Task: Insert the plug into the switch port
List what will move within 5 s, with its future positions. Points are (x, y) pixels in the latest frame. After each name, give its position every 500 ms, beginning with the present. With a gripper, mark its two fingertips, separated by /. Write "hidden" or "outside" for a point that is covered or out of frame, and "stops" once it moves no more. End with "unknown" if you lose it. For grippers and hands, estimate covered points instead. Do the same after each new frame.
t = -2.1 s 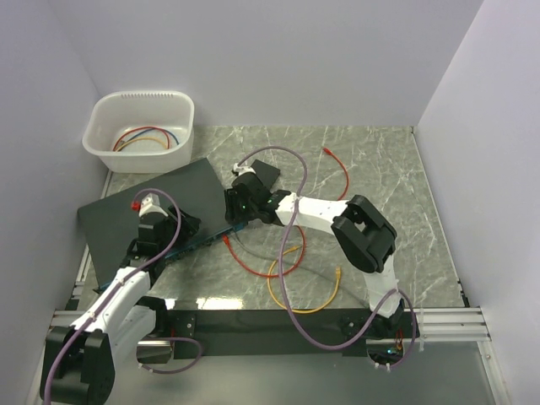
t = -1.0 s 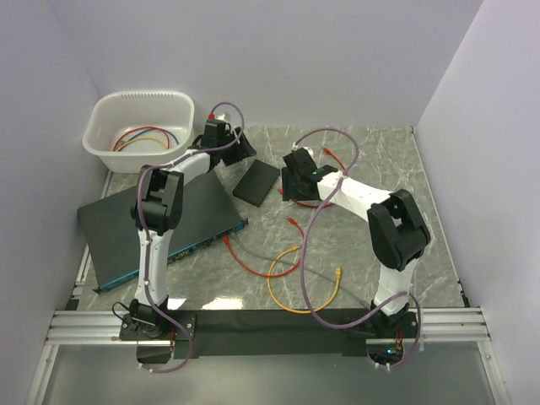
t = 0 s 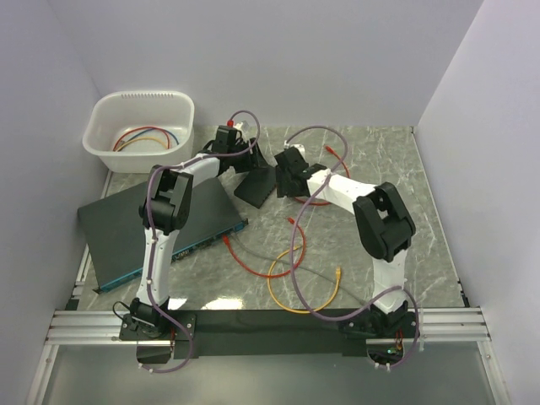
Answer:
small black network switch: (257, 184) (259, 186) (261, 190) (265, 197) (267, 200) stops
red ethernet cable: (325, 185) (327, 194) (329, 213) (331, 230) (321, 236) (308, 239) (300, 242) (313, 233) (317, 232) stops
robot's left gripper: (255, 169)/(268, 166) (258, 170)/(270, 168) (258, 177)/(270, 175) (264, 179)/(276, 178) (274, 184)/(285, 184) (255, 171)/(267, 170) (234, 195)/(246, 194) (235, 202)/(248, 200) (250, 174)/(261, 171) (255, 181)/(266, 178) (257, 180)/(267, 178)
robot's right gripper: (283, 194)/(298, 192) (283, 196)/(292, 196) (284, 204)/(286, 204) (289, 227)/(291, 227) (301, 219)/(302, 219) (280, 229)/(281, 229) (266, 250)/(267, 249) (273, 232)/(275, 232) stops

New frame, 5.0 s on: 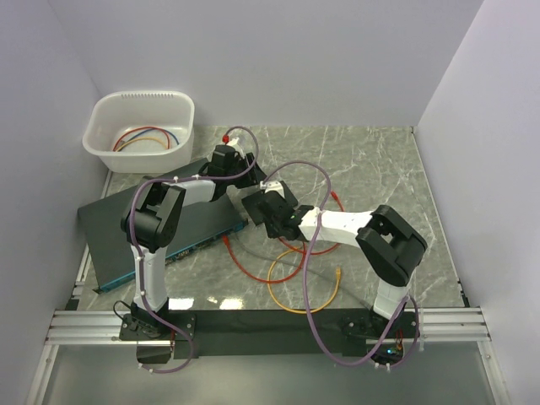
small black network switch: (270, 202) (270, 202) (270, 200) (270, 199) (270, 198) (270, 198) (268, 197) (268, 196) (267, 194) stops
red ethernet cable: (318, 230) (318, 230) (318, 229) (318, 229) (318, 229) (319, 228) (318, 226) (318, 223) (317, 221) stops
robot's left gripper: (257, 180)/(267, 178) (258, 182)/(268, 180) (258, 186)/(268, 184) (259, 186)/(268, 184) (260, 186)/(269, 185) (261, 188)/(270, 189) (260, 186)/(268, 188) (260, 185)/(266, 187) (260, 183)/(266, 185) (259, 178)/(265, 180) (262, 179)/(267, 181)
robot's right gripper: (272, 229)/(274, 228) (272, 228)/(273, 228) (270, 225)/(271, 224) (269, 224)/(271, 223) (271, 223)/(272, 223) (271, 222)/(273, 222) (270, 220)/(271, 220) (269, 217)/(270, 217) (267, 215)/(269, 215) (267, 209)/(269, 209) (269, 209)/(270, 209)

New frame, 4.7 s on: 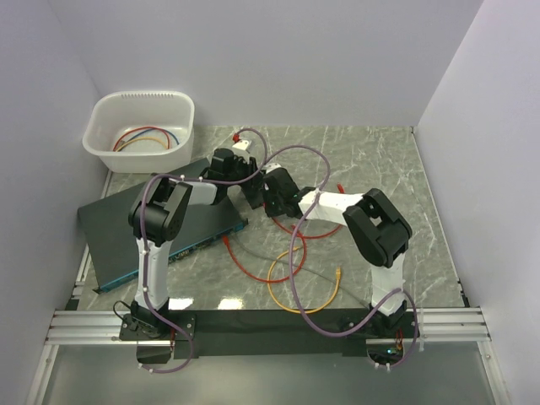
small black network switch: (267, 190) (271, 192) (275, 195) stops
red ethernet cable: (318, 218) (320, 218) (324, 220) stops
yellow ethernet cable: (300, 286) (300, 286) (300, 286) (300, 286) (300, 286) (293, 287) (278, 296) (263, 312) (260, 316) (260, 316) (261, 298)
robot's left gripper: (260, 178)/(265, 180) (263, 180)/(268, 182) (266, 191)/(273, 192) (252, 184)/(261, 183) (239, 167)/(250, 166) (232, 177)/(243, 176) (226, 174)/(237, 173) (213, 195)/(224, 192) (205, 202)/(216, 198) stops
robot's right gripper: (267, 208)/(268, 208) (268, 208)/(272, 207) (254, 194)/(269, 190) (266, 238)/(280, 233) (266, 293)/(277, 287) (263, 291)/(265, 290) (247, 333)/(247, 333) (245, 334)/(249, 324) (220, 315)/(231, 301) (218, 312)/(230, 299) (225, 311)/(227, 309)

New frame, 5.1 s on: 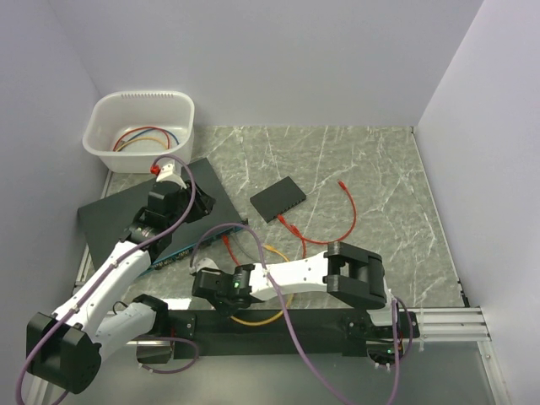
yellow ethernet cable: (261, 292) (256, 285) (264, 274) (268, 268) (270, 264) (271, 263) (272, 263) (273, 261) (281, 259) (292, 265) (297, 268)
robot's left gripper: (203, 204)/(214, 200) (201, 205)/(212, 201) (219, 210)/(229, 207) (243, 227)/(252, 226) (244, 231)/(252, 231) (245, 233)/(253, 233) (248, 235)/(253, 235) (250, 236)/(253, 236) (256, 234)/(258, 236) (257, 238)/(258, 240) (259, 240)/(260, 242)
robot's right gripper: (225, 311)/(226, 310) (234, 307)/(234, 307) (248, 282)/(248, 282) (256, 263)/(256, 263) (256, 262)/(256, 262) (253, 260)/(253, 260) (254, 258)/(254, 258) (250, 259)/(260, 252) (253, 254)/(258, 245) (257, 257)/(259, 249) (257, 260)/(257, 255)

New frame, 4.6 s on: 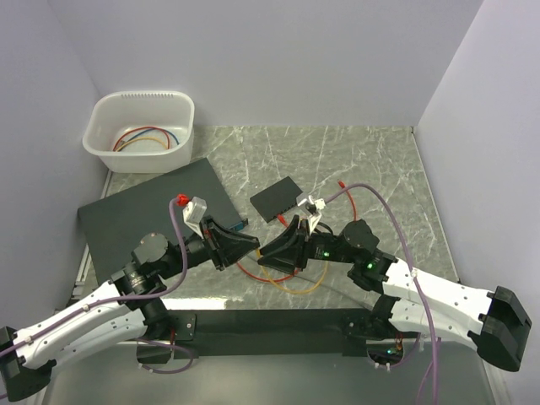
yellow ethernet cable: (295, 267) (298, 269) (307, 268) (339, 255) (343, 241) (338, 228) (331, 222) (324, 220) (321, 217) (320, 215) (313, 210)
robot's left gripper: (258, 239)/(259, 241) (261, 240)/(261, 243) (257, 231)/(268, 242) (244, 199)/(263, 199) (260, 168)/(275, 166) (267, 175)/(280, 174) (272, 181)/(284, 181) (276, 182)/(288, 183) (277, 184)/(288, 186) (279, 183)/(288, 185) (280, 182)/(284, 183)
robot's right gripper: (258, 260)/(258, 252) (257, 258)/(257, 256) (269, 239)/(269, 238) (308, 225)/(310, 225) (308, 213)/(310, 213) (300, 207)/(301, 207) (298, 219)/(299, 219) (294, 221)/(296, 220) stops

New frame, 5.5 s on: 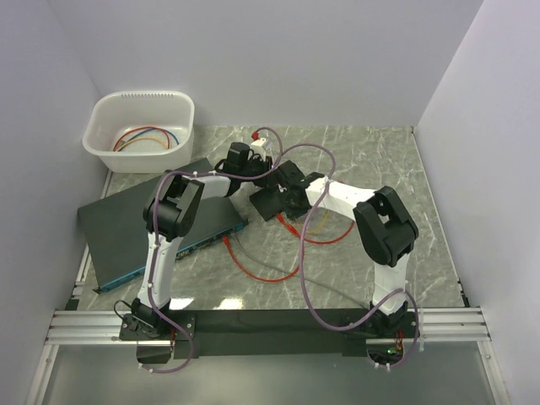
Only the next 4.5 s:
robot's left gripper: (280, 182)/(283, 183) (280, 181)/(282, 182) (280, 181)/(282, 182) (280, 181)/(282, 182) (277, 186)/(286, 189) (274, 185)/(284, 186) (263, 176)/(275, 175) (247, 156)/(262, 156) (208, 211)/(223, 210) (179, 219)/(193, 213)
robot's right gripper: (293, 217)/(294, 216) (291, 213)/(293, 213) (289, 214)/(291, 213) (289, 213)/(291, 213) (288, 210)/(300, 207) (272, 205)/(288, 200) (272, 216)/(289, 211) (274, 232)/(291, 224) (264, 259)/(277, 247) (256, 282)/(267, 267)

